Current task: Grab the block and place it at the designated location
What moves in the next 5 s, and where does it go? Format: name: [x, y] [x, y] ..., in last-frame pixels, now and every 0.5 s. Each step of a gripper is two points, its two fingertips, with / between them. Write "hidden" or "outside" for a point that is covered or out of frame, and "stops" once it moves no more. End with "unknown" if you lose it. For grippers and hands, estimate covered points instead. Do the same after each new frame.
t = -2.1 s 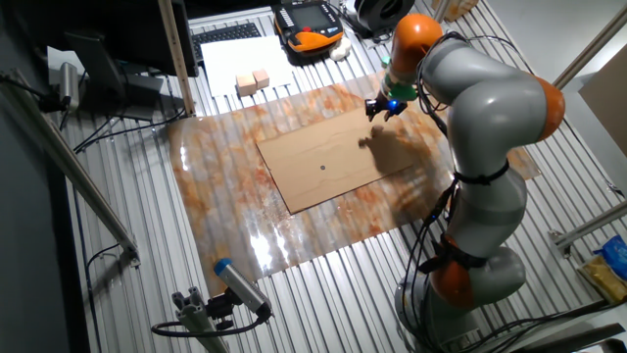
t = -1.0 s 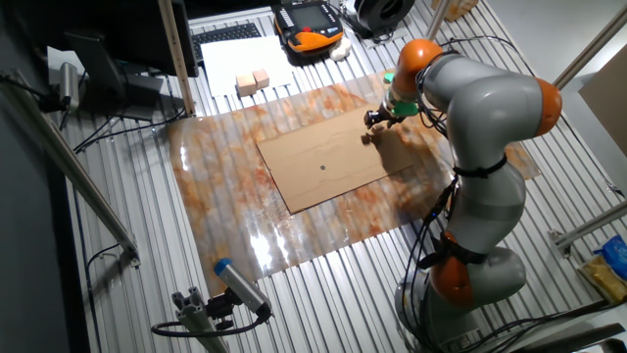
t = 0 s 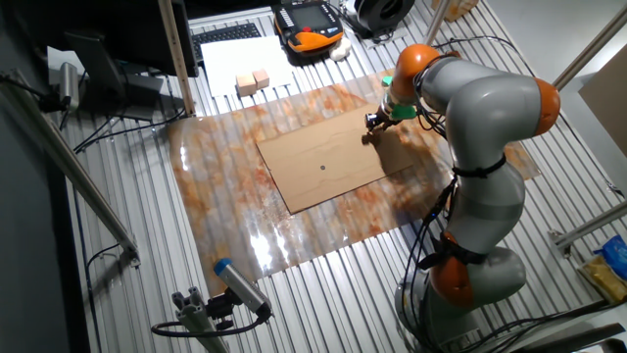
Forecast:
small wooden block: [377, 130] [377, 130] [377, 129] [373, 125] [364, 121] [356, 124] [355, 125] [355, 125] [355, 125] [355, 125] [342, 131]
gripper: [369, 128]/[381, 127] [369, 128]/[380, 127] [372, 128]/[379, 127] [370, 124]/[377, 123] [361, 120]/[369, 120] [351, 123]/[360, 123] [351, 123]/[360, 124] [351, 123]/[359, 124] [351, 123]/[359, 123] [351, 123]/[359, 124] [337, 120]/[345, 120]

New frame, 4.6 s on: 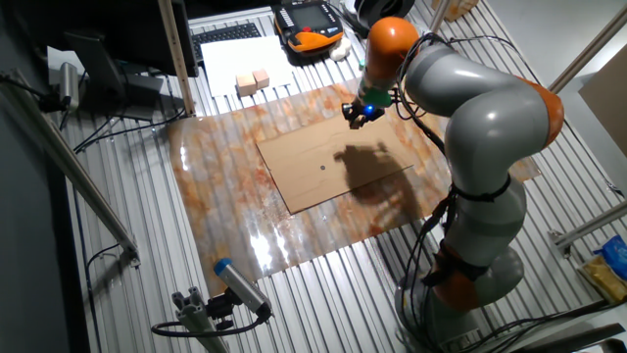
small wooden block: [355, 125] [339, 133] [323, 141] [323, 148] [324, 151] [323, 152] [323, 152] [323, 152] [323, 154] [323, 158] [323, 163]
gripper: [350, 123]/[359, 124] [334, 121]/[343, 121] [321, 134]/[330, 134] [321, 148]/[330, 148] [320, 151]/[329, 150] [320, 151]/[328, 150] [320, 151]/[328, 151] [320, 151]/[329, 151] [320, 151]/[328, 151] [318, 156]/[327, 155] [320, 161]/[328, 160]

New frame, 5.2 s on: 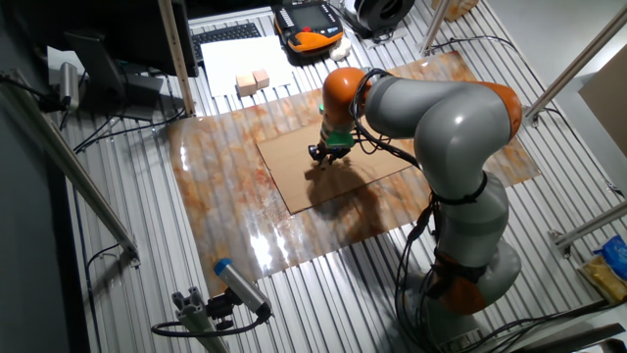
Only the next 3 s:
gripper: [320, 162]/[328, 161] [319, 165]/[328, 164] [319, 164]/[328, 164] [318, 163]/[332, 163] [319, 154]/[329, 154] [325, 149]/[325, 149] [323, 149]/[323, 149]

